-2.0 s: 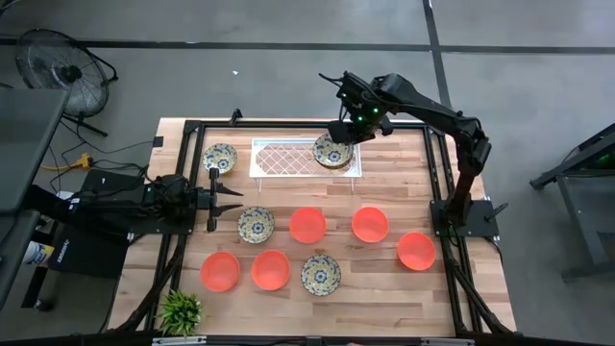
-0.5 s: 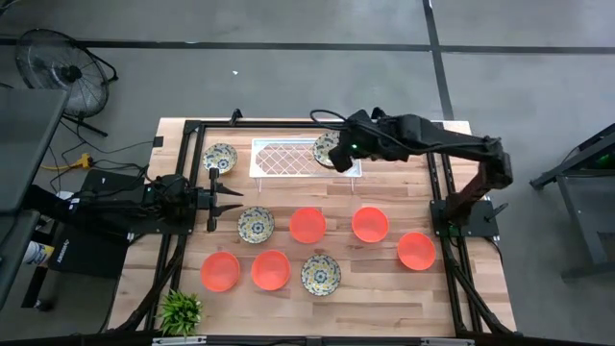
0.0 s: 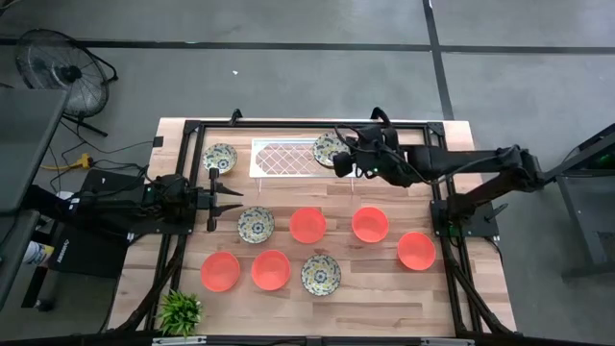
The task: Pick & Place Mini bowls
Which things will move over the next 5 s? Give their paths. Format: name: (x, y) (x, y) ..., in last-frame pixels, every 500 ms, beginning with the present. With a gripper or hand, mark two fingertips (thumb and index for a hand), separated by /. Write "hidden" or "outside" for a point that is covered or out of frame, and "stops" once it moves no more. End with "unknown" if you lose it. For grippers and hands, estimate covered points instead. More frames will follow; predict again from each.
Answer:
robot's right gripper: (347, 138)/(347, 138) (342, 140)/(342, 140) (344, 143)/(344, 143) (345, 149)/(345, 149) (352, 159)/(352, 159) (370, 194)/(370, 194) (410, 242)/(410, 242) (406, 256)/(414, 252) (399, 260)/(410, 257) (394, 258)/(402, 257) (398, 256)/(401, 255)

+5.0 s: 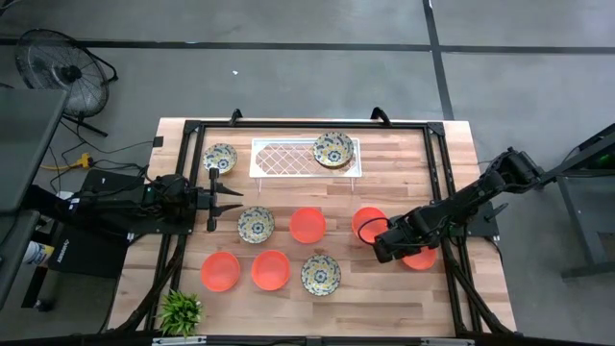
red plastic bowl: (419, 251) (419, 250) (421, 239) (413, 234) (406, 233) hidden (344, 243) (339, 246) (332, 249) stops
robot's left gripper: (244, 196)/(243, 205) (244, 196)/(243, 205) (244, 196)/(243, 205) (244, 196)/(243, 205) (244, 196)/(243, 205) (244, 195)/(244, 204) (244, 197)/(243, 205) (244, 199)/(243, 208) (249, 207)/(247, 215) (257, 208)/(255, 216) (268, 210)/(264, 218)
robot's right gripper: (398, 256)/(401, 255) (400, 257)/(400, 257) (405, 246)/(405, 246) (401, 245)/(401, 245) (391, 249)/(391, 249) (366, 263)/(366, 263) (346, 268)/(346, 268) (345, 269)/(345, 269) (340, 271)/(340, 271) (338, 267)/(338, 267) (344, 272)/(344, 272)

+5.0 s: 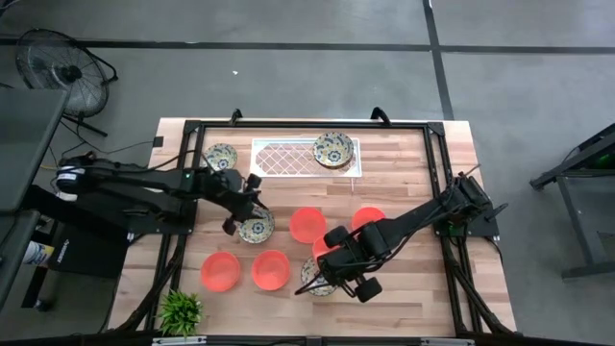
red plastic bowl: (332, 251) (331, 251) (330, 252) (323, 252) (317, 253) (315, 253) (312, 252) (308, 252) (305, 241) (299, 216) (290, 186)
robot's left gripper: (268, 210)/(264, 218) (266, 211)/(260, 218) (267, 216)/(261, 222) (283, 226)/(276, 231) (297, 244)/(290, 247) (302, 247)/(295, 249) (302, 247)/(295, 250) (296, 250)/(296, 250) (297, 251)/(297, 251) (283, 225)/(283, 225) (268, 173)/(268, 173)
robot's right gripper: (344, 272)/(344, 272) (350, 271)/(350, 271) (349, 268)/(349, 268) (341, 264)/(341, 264) (336, 264)/(336, 264) (336, 266)/(336, 266) (330, 264)/(330, 264) (331, 264)/(331, 264) (331, 267)/(323, 259) (332, 239)/(328, 220) (333, 213)/(340, 198)

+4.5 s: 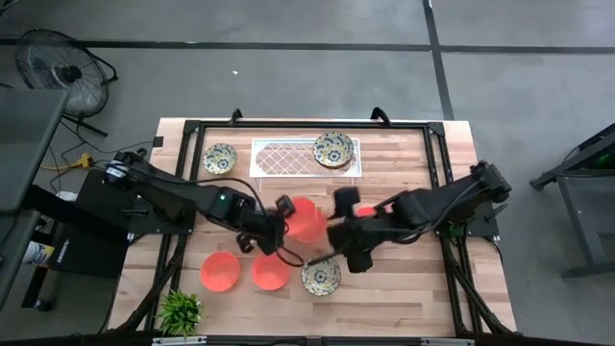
red plastic bowl: (299, 216) (290, 186) (281, 156) (279, 152) (279, 153) hidden hidden hidden hidden (279, 157) (279, 157)
robot's left gripper: (283, 225)/(283, 225) (268, 173)/(268, 173) (267, 163)/(267, 163) (267, 167)/(267, 167) (267, 169)/(267, 169) (271, 169)/(269, 173) (272, 174)/(268, 179) (275, 170)/(271, 175) (283, 163)/(279, 168) (271, 160)/(269, 166) (246, 145)/(244, 155)
robot's right gripper: (332, 239)/(328, 220) (333, 213)/(340, 198) (332, 208)/(340, 194) (333, 208)/(342, 195) (334, 212)/(343, 199) (337, 214)/(345, 200) (339, 212)/(347, 198) stops

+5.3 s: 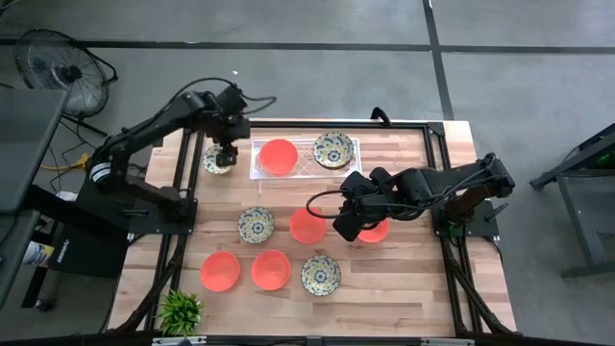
black-gloved hand: outside (177, 321)/(197, 306) (185, 336)/(203, 321) (188, 342)/(201, 333) outside outside outside outside outside outside outside
robot's left gripper: (237, 139)/(237, 153) (227, 137)/(229, 148) (225, 154)/(226, 165) (221, 158)/(223, 170) (226, 156)/(228, 169) (225, 159)/(227, 172) (222, 164)/(224, 176) (223, 170)/(223, 171) (223, 171)/(223, 171) (220, 168)/(220, 169) (217, 156)/(217, 156)
robot's right gripper: (341, 208)/(351, 195) (342, 206)/(352, 194) (342, 206)/(352, 194) (342, 207)/(351, 193) (343, 209)/(351, 195) (343, 210)/(352, 197) (341, 212)/(350, 199) (341, 212)/(350, 199) (341, 212)/(350, 199) (341, 212)/(349, 199) (355, 203)/(366, 192)

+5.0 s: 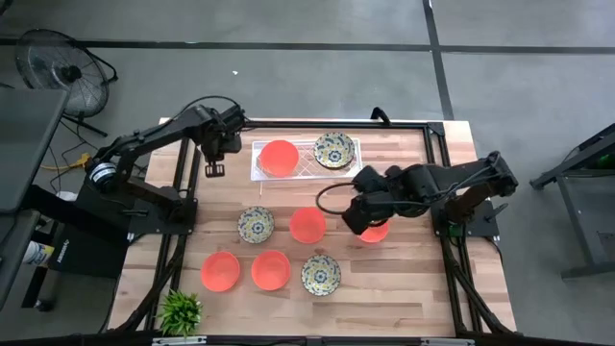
blue patterned ceramic bowl: hidden hidden (259, 111) (298, 118) (317, 129) (327, 136) (337, 142) (339, 143) (336, 146) stops
robot's left gripper: (217, 156)/(217, 156) (223, 131)/(223, 132) (252, 131)/(252, 131) (285, 139)/(284, 140) (305, 148)/(304, 148) (317, 156)/(317, 156) (323, 156)/(323, 157) (322, 153)/(322, 153) stops
robot's right gripper: (355, 203)/(366, 192) (378, 201)/(391, 193) (381, 215)/(392, 208) (386, 212)/(398, 205) (391, 211)/(402, 204) stops

